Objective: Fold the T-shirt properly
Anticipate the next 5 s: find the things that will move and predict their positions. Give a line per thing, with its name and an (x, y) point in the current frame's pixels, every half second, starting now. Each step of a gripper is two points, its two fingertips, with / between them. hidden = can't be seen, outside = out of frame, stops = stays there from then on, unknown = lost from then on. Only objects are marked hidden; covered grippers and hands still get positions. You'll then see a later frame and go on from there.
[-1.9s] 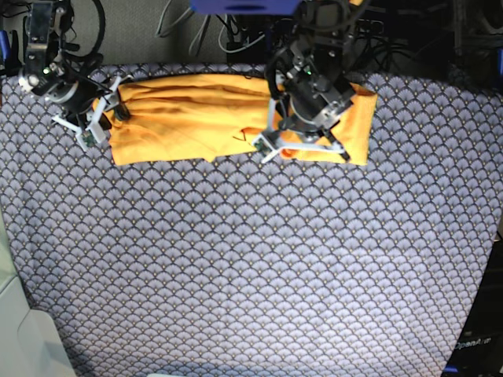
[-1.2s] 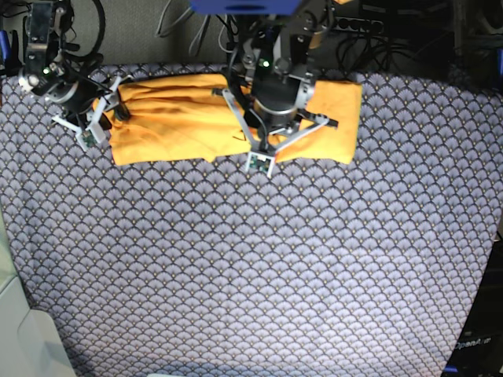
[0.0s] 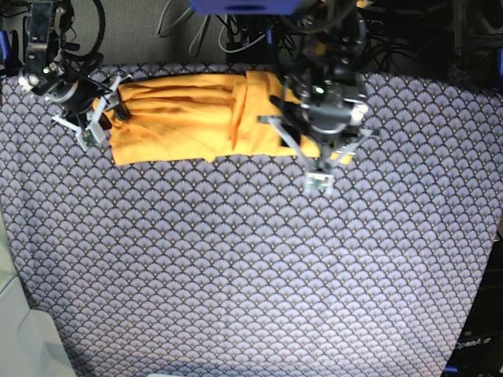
yellow T-shirt: (233, 118) (233, 118) (233, 118) (233, 118) (233, 118) (233, 118) (233, 118) (233, 118) (233, 118) (237, 119) (249, 121)
robot's left gripper: (316, 147)/(289, 143) (367, 134)/(367, 134) (353, 123)/(353, 123) (353, 124)/(353, 124) (353, 124)/(353, 124) (355, 127)/(354, 127) (354, 128)/(354, 128) (354, 135)/(354, 135) (365, 154)/(365, 154) (377, 137)/(377, 137) (359, 122)/(358, 122)
robot's right gripper: (128, 116)/(114, 124) (128, 116)/(113, 124) (126, 118)/(112, 126) (106, 133)/(90, 143) (133, 131)/(105, 145) (128, 121)/(101, 130) (131, 126)/(105, 134) (141, 127)/(118, 133) (132, 126)/(129, 127) (128, 140)/(124, 142) (143, 141)/(139, 143)

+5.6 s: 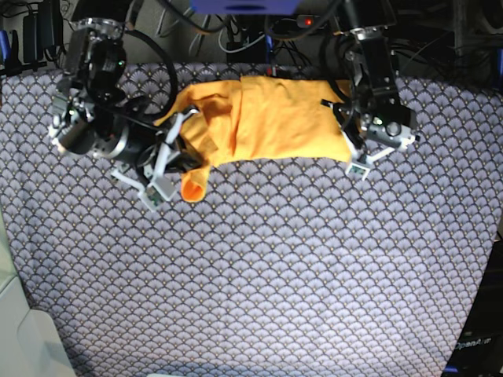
yellow T-shirt: (263, 123) (277, 122) (288, 123) (291, 123) (293, 124) (294, 124) (292, 123) (292, 123) (296, 121) (303, 116) (303, 113)
robot's left gripper: (359, 120)/(359, 120) (359, 121)/(359, 121) (379, 140)/(379, 140) (452, 127)/(452, 127) (499, 109)/(499, 109) outside outside (501, 89)/(501, 89) stops
robot's right gripper: (195, 161)/(192, 164) (243, 140)/(240, 144) (288, 143)/(286, 147) (311, 146)/(308, 150) (324, 138)/(322, 141) (329, 132)/(324, 141) (359, 132)/(346, 157) (263, 204)/(261, 206) (248, 149)/(247, 150) (294, 99)/(294, 101) (302, 107)/(301, 108)

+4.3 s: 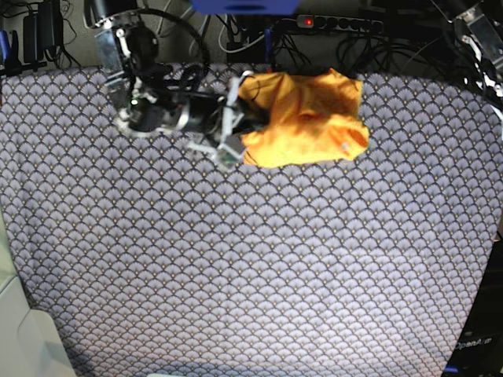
robot's left gripper: (501, 90)/(501, 90) (501, 89)/(501, 89) (497, 88)/(497, 88) (491, 80)/(491, 80) (492, 81)/(492, 81) (492, 81)/(492, 81) (486, 80)/(486, 80) stops
robot's right gripper: (265, 124)/(264, 125) (302, 107)/(301, 108) (298, 122)/(298, 124) (310, 146)/(309, 148) (342, 157)/(340, 160) (357, 136)/(353, 149) (350, 141)/(342, 162) (356, 124)/(349, 144) (355, 142)/(355, 143) (346, 160)/(345, 162) (350, 144)/(350, 146)

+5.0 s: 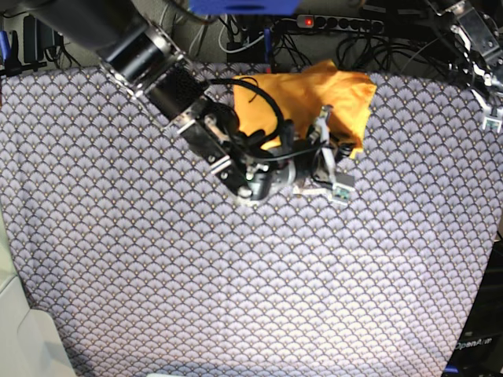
robot's left gripper: (485, 80)/(485, 80) (485, 78)/(485, 78) (486, 79)/(486, 79) (487, 83)/(487, 83) (463, 96)/(463, 96) (422, 93)/(422, 93) (389, 78)/(389, 78) (395, 81)/(395, 81) (382, 77)/(382, 77) (359, 85)/(359, 85) (338, 98)/(338, 98)
robot's right gripper: (350, 144)/(350, 146) (352, 148)/(351, 150) (355, 148)/(346, 164) (278, 199)/(269, 210) (192, 140)/(191, 141) (196, 136)/(195, 137) (201, 138)/(200, 138) (213, 130)/(212, 131) (227, 129)/(226, 130) (228, 127)/(227, 127) (231, 124)/(230, 124)

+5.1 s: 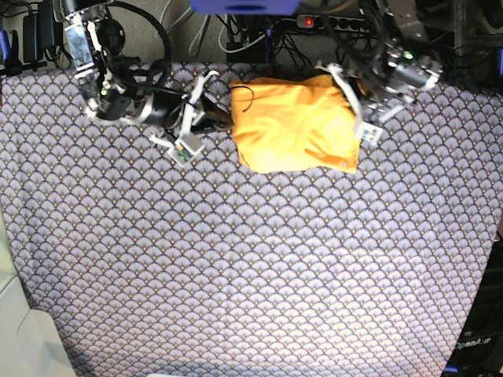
yellow T-shirt: (296, 125) (297, 124) (298, 123) (299, 122) (297, 125) (299, 128) (295, 130) (295, 130) (293, 129) (283, 127) (274, 124)
robot's left gripper: (342, 100)/(341, 100) (373, 89)/(373, 89) (373, 71)/(373, 71) (350, 85)/(350, 85) (342, 95)/(342, 95) (349, 125)/(349, 125) (368, 172)/(368, 172) (377, 110)/(377, 110) (354, 124)/(354, 124) (309, 140)/(309, 140) (304, 193)/(304, 193)
robot's right gripper: (231, 124)/(230, 124) (230, 126)/(230, 126) (230, 126)/(230, 126) (231, 125)/(230, 126) (233, 121)/(232, 122) (261, 97)/(261, 98) (227, 99)/(226, 100) (208, 168)/(207, 169) (242, 157)/(241, 157) (242, 133)/(242, 133) (230, 117)/(229, 118)

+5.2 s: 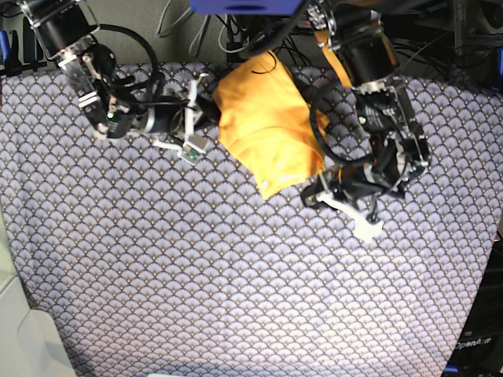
yellow T-shirt: (270, 123) (268, 122) (263, 124) (256, 126) (254, 126) (254, 126) (254, 127) (258, 129) (263, 136) (260, 133) (259, 133)
robot's left gripper: (302, 204)/(302, 205) (321, 145)/(321, 145) (316, 148)/(316, 148) (276, 175)/(276, 175) (283, 208)/(283, 208) (383, 170)/(383, 170) (395, 141)/(395, 141) (395, 139)/(395, 139) (394, 124)/(394, 125) (390, 129)/(390, 129) (390, 119)/(390, 120)
robot's right gripper: (224, 114)/(223, 115) (212, 126)/(211, 127) (216, 119)/(216, 120) (231, 103)/(230, 104) (170, 133)/(169, 134) (208, 130)/(207, 131) (269, 92)/(269, 93) (271, 96)/(271, 97) (267, 114)/(267, 115) (267, 115)/(267, 116) (279, 159)/(279, 160)

